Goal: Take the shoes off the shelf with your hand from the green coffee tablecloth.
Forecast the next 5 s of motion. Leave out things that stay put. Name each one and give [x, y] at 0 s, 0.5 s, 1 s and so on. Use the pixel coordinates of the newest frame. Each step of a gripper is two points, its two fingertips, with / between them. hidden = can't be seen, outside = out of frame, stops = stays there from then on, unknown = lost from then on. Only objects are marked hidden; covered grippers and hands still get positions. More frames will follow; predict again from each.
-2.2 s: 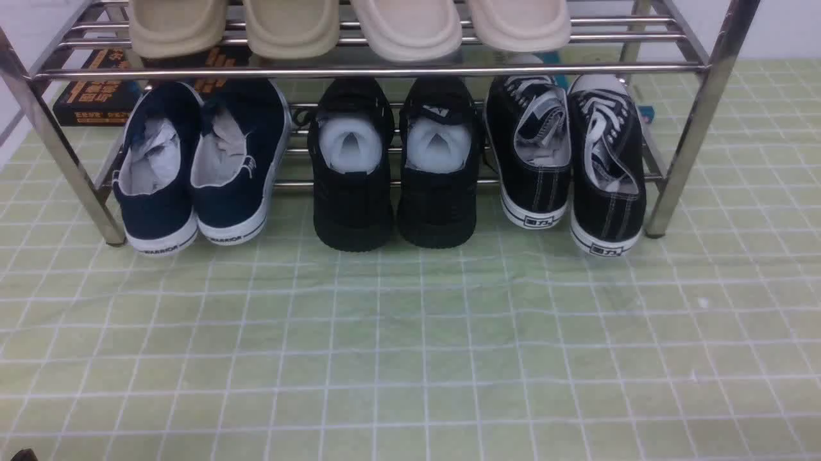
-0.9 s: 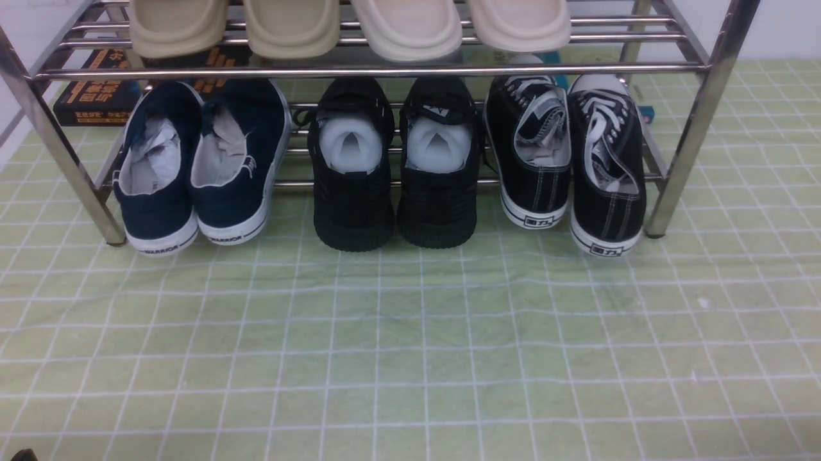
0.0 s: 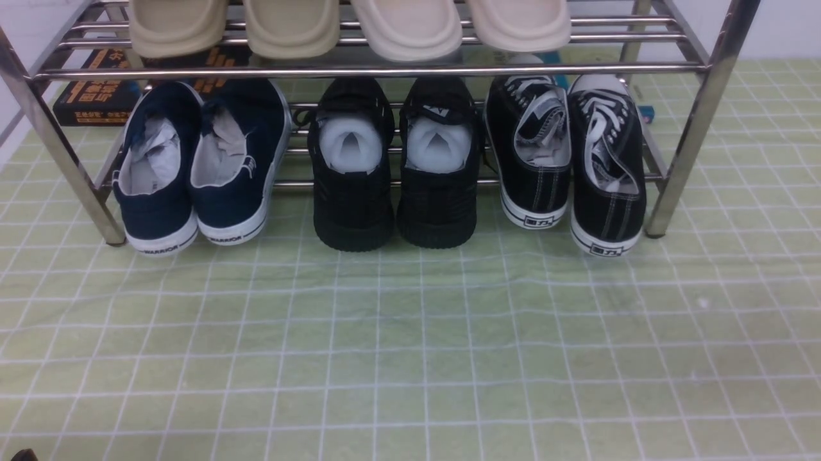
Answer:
black canvas sneaker with white laces: [529, 145] [529, 145] [529, 145] [529, 145] [529, 145] [537, 143] [544, 145] [545, 159] [549, 167] [566, 167] [569, 233]
robot's right gripper: outside [648, 375]/[650, 374] [552, 190]/[574, 185] [499, 157]/[535, 148] [503, 169]/[532, 158] [528, 167]/[530, 166] [536, 154]/[538, 153] [537, 162]/[540, 161] [539, 165]/[542, 163] [566, 149]/[570, 148] [587, 154]/[591, 153]

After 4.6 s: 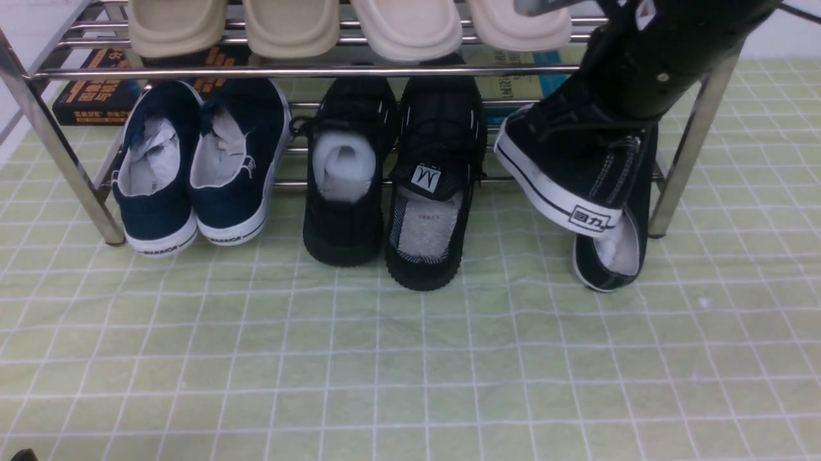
black canvas sneaker with white laces: [571, 166] [568, 249] [566, 332] [532, 370] [478, 379] [423, 388] [416, 383] stops
black canvas sneaker with white laces: [614, 174] [614, 174] [614, 174] [614, 174] [614, 174] [614, 174] [614, 174] [614, 174] [614, 174] [616, 177] [617, 191]
robot's right gripper: [571, 144]/[575, 142] [582, 157]/[586, 156] [597, 203]/[601, 201] outside [429, 429]/[434, 425] [418, 406]/[423, 402] [374, 447]/[405, 427] [522, 284]/[532, 279] [584, 238]/[593, 236] [573, 243]/[610, 233] [604, 242]/[605, 241]

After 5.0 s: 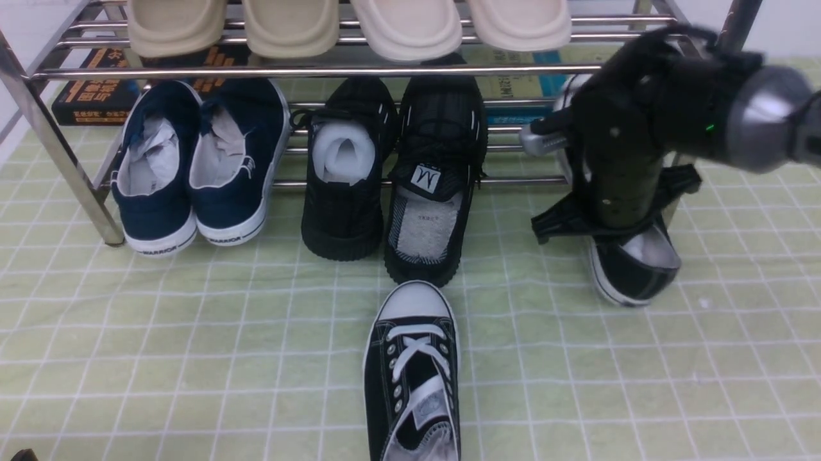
black canvas sneaker with white laces: [617, 191] [592, 269] [568, 348] [551, 373] [531, 368] stops
robot's right gripper: [604, 242]/[605, 241] [610, 290]/[612, 289] [572, 428]/[576, 427] [530, 416]/[535, 414] [489, 390]/[500, 388] [478, 350]/[512, 334] [596, 356]/[599, 352] [631, 372]/[632, 370] [623, 402]/[624, 400] [646, 408]/[648, 405] outside

